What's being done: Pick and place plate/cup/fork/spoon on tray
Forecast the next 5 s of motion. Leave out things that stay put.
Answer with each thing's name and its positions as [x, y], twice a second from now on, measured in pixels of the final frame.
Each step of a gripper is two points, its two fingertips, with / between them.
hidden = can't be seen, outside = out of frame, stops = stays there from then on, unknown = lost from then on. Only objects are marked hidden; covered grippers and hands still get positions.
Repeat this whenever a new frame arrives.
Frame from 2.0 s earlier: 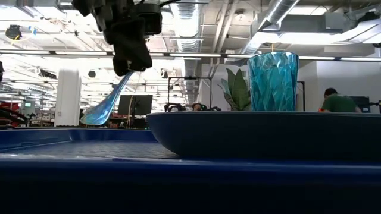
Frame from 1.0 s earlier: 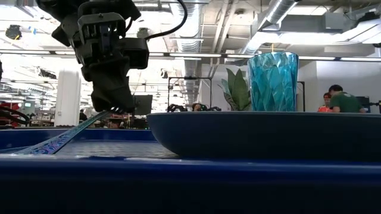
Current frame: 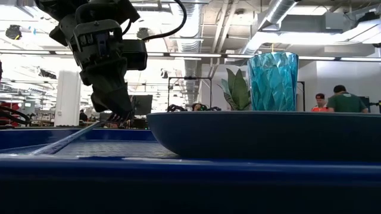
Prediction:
iridescent metal fork: [77, 135] [90, 143] stops
robot's left gripper: [129, 118]/[128, 112] [129, 120]/[130, 114] [86, 108]/[93, 103] [9, 97]/[11, 96] outside outside outside outside outside outside [59, 80]/[59, 80]

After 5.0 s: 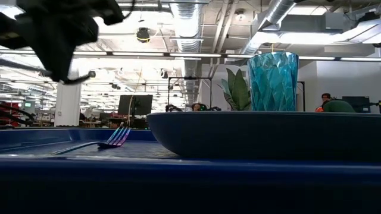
metal spoon with blue handle: [40, 71] [52, 110] [44, 125] [47, 139] [46, 142] [49, 143] stops
robot's left gripper: [59, 80]/[59, 80] [72, 115]/[72, 115] [58, 129]/[58, 129] [55, 146]/[55, 146] [52, 147]/[56, 147] [49, 147]/[65, 146] [61, 96]/[84, 87] [92, 19]/outside outside outside outside
robot's right gripper: outside/[295, 3] outside/[295, 2] outside/[295, 1] outside/[295, 1] outside/[295, 1] outside/[295, 1] outside outside/[293, 1] outside outside outside

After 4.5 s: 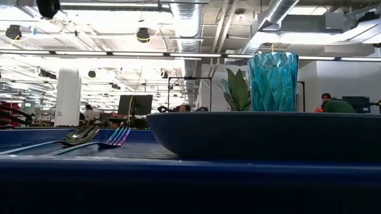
robot's left gripper: outside outside [84, 16]/[82, 1] [92, 42]/[92, 28] [98, 60]/[99, 46] [98, 56]/[98, 39] [95, 17]/outside [99, 51]/[95, 40] [100, 53]/[98, 43] [102, 54]/[100, 46] [98, 57]/[91, 47]
robot's right gripper: outside outside outside outside/[306, 13] [304, 19]/[294, 38] [304, 17]/[296, 37] [309, 9]/[299, 29] [310, 15]/[297, 33] [298, 36]/[292, 50] [305, 37]/[294, 49] [309, 46]/[295, 60]

